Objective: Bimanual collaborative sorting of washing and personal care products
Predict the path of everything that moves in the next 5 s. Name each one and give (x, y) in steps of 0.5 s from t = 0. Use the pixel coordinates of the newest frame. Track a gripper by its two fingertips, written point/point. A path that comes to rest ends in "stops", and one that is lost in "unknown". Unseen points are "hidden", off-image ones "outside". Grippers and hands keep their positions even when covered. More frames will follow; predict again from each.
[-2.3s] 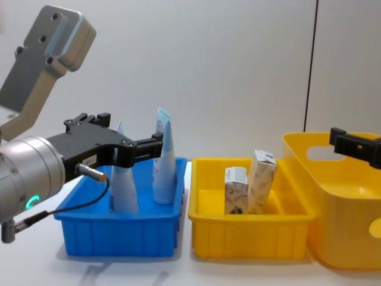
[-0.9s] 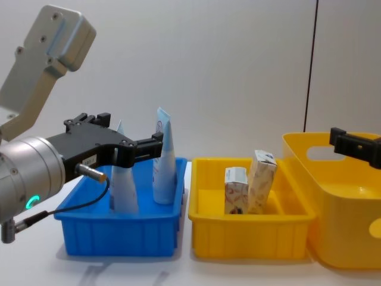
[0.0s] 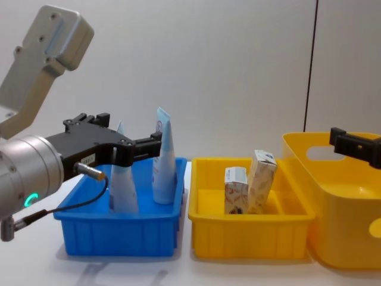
light blue and white tube: (124, 170) (124, 170) (124, 170) (124, 170) (124, 170) (124, 170) (123, 169) (120, 167) (120, 147) (135, 109) (166, 77)
left gripper: (159, 143)/(107, 120) (147, 152)/(97, 133) (136, 160)/(87, 146) (124, 169)/(77, 159) (134, 170)/(90, 161) (142, 169)/(100, 162) (141, 168)/(110, 163) (136, 166)/(121, 163) (135, 143)/(128, 141) (151, 102)/(143, 102) (183, 70)/(174, 71)

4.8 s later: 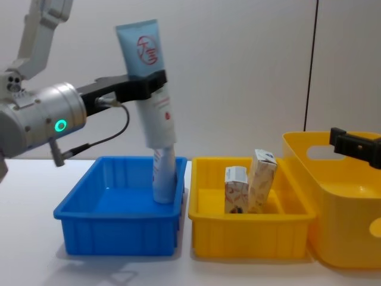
light blue and white tube: (149, 83) (189, 74) (217, 75) (227, 76) (229, 76) (230, 76) (230, 76) (229, 76) (229, 77) (229, 79) (260, 68)
left gripper: (165, 77)/(157, 77) (207, 67)/(198, 68) (236, 67)/(225, 68) (246, 67)/(235, 68) (249, 67)/(238, 68) (249, 67)/(239, 68) (249, 67)/(239, 68) (249, 67)/(239, 68) (252, 66)/(235, 69) (259, 64)/(226, 70) (262, 64)/(222, 70)
right gripper: (333, 136)/(380, 128) (332, 136)/(380, 128) (321, 127)/(372, 119) (287, 107)/(340, 99) (252, 104)/(302, 89) (226, 115)/(274, 94) (213, 132)/(261, 108) (214, 138)/(251, 121) (217, 138)/(234, 129) (218, 139)/(234, 130) (245, 126)/(261, 119)

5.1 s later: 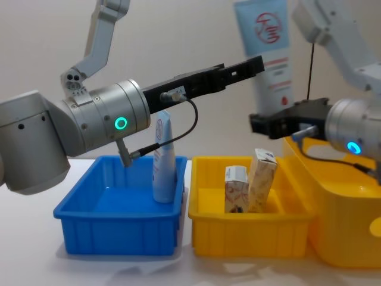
light blue and white tube: (268, 66) (304, 71) (340, 75) (376, 80) (371, 91) (370, 94) hidden hidden hidden hidden hidden
right gripper: (252, 123)/(268, 116) (284, 125)/(299, 120) (317, 127)/(329, 123) (349, 129)/(360, 126) (345, 140)/(355, 137) (339, 144)/(362, 139) (333, 139)/(374, 133) (331, 124)/(374, 120) (329, 110)/(374, 107) (323, 98)/(372, 93) (317, 86)/(371, 79)

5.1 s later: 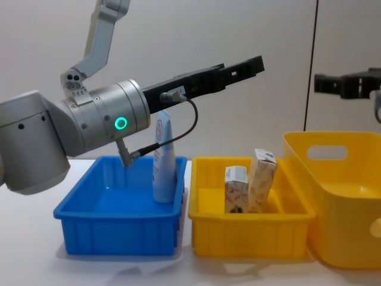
small pink patterned carton: (236, 196) (236, 196) (236, 196) (236, 196) (236, 196) (236, 196) (236, 196) (236, 196) (235, 196) (230, 195) (219, 196)
left gripper: (263, 64)/(222, 70) (263, 64)/(222, 70) (263, 64)/(222, 70) (263, 64)/(222, 70) (263, 64)/(222, 70) (263, 64)/(222, 70) (261, 62)/(221, 69) (258, 59)/(218, 67) (258, 58)/(219, 65) (264, 60)/(224, 68) (262, 60)/(223, 67)
right gripper: (316, 83)/(370, 76) (290, 129)/(341, 114) (264, 175)/(312, 152) (242, 211)/(288, 183) (232, 208)/(282, 184) (232, 204)/(278, 186) (228, 199)/(268, 183) (224, 195)/(256, 180) (223, 191)/(244, 179) (225, 189)/(240, 178) (224, 189)/(239, 178)

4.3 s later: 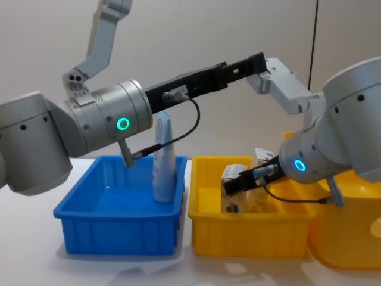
small pink patterned carton: (234, 195) (223, 196) (217, 196) stops
large yellow basket: (351, 197) (351, 197) (353, 197) (358, 198) (362, 198) stops
left gripper: (264, 61)/(225, 68) (263, 60)/(224, 68) (262, 60)/(223, 68) (262, 62)/(222, 69) (262, 63)/(222, 70) (262, 63)/(222, 70) (262, 63)/(222, 70) (262, 63)/(222, 70) (245, 64)/(204, 70) (216, 66)/(173, 71) (189, 68)/(146, 72)
right gripper: (226, 189)/(240, 178) (224, 189)/(239, 178) (230, 190)/(246, 179) (248, 192)/(264, 181) (251, 193)/(270, 181) (242, 195)/(267, 182) (233, 198)/(262, 183) (228, 197)/(256, 183) (225, 197)/(254, 183) (224, 197)/(253, 183) (223, 195)/(251, 181)

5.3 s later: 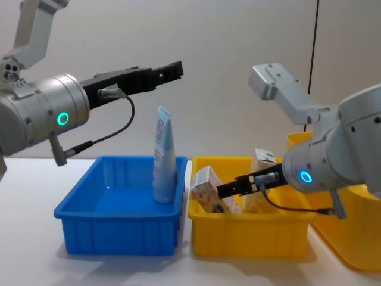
small pink patterned carton: (217, 196) (217, 196) (217, 196) (217, 196) (217, 196) (216, 196) (215, 197) (215, 197) (216, 195) (228, 173) (238, 142)
left gripper: (181, 69)/(137, 73) (176, 69)/(131, 73) stops
right gripper: (219, 192)/(247, 178) (210, 191)/(238, 178) (191, 193)/(220, 179) (181, 193)/(212, 180) (174, 195)/(205, 182) (170, 195)/(202, 182) (174, 194)/(201, 182) (180, 190)/(200, 181) (185, 185)/(200, 178) (198, 156)/(213, 150) (213, 123)/(228, 119)

